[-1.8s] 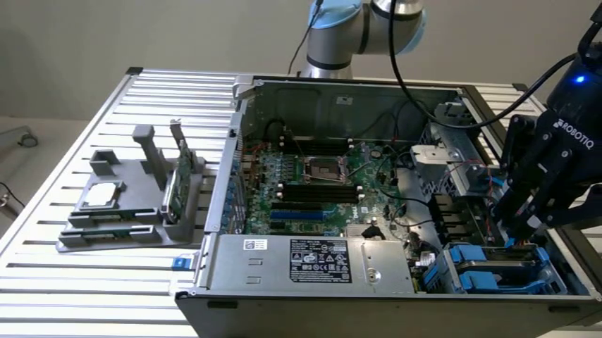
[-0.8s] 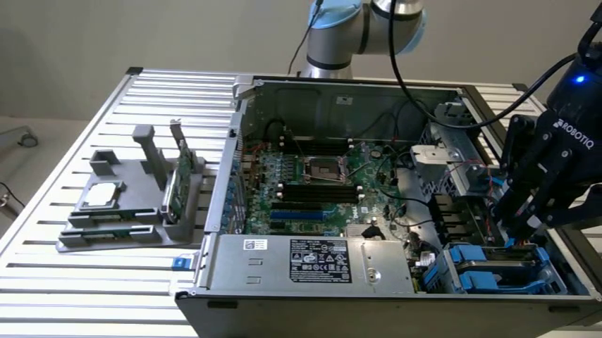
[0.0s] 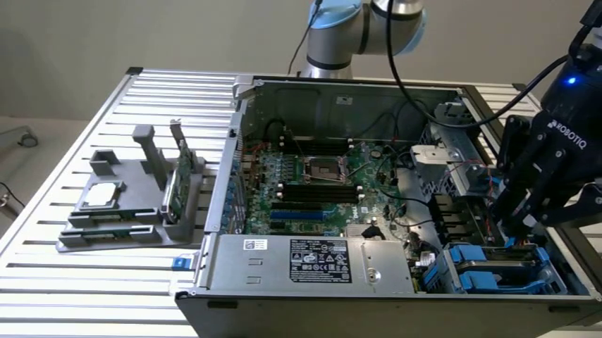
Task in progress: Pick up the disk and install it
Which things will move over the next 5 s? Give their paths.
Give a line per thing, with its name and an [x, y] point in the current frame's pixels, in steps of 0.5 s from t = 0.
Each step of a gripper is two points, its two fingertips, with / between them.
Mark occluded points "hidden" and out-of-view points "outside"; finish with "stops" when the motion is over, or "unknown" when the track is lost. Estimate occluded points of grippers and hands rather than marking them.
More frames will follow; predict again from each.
gripper: [514, 233]/[501, 214] [508, 227]/[495, 208] [505, 224]/[493, 206] [506, 225]/[493, 207] [506, 225]/[494, 208] [507, 226]/[495, 208] [503, 222]/[498, 215] [501, 222]/[498, 217] [501, 226]/[498, 221] [500, 232]/[497, 228] [501, 238]/[498, 233]

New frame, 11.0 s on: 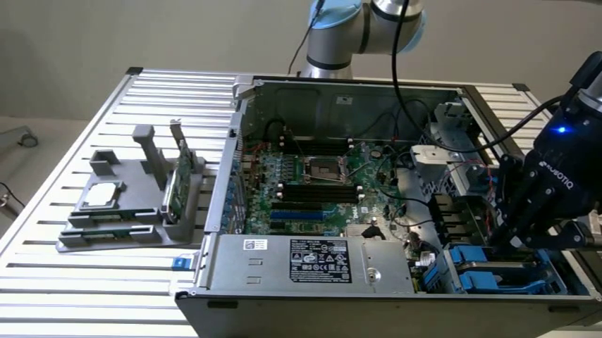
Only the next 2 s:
gripper: [502, 251]/[499, 247] [503, 254]/[498, 246] [510, 259]/[497, 238] [509, 261]/[493, 236] [495, 262]/[481, 237]

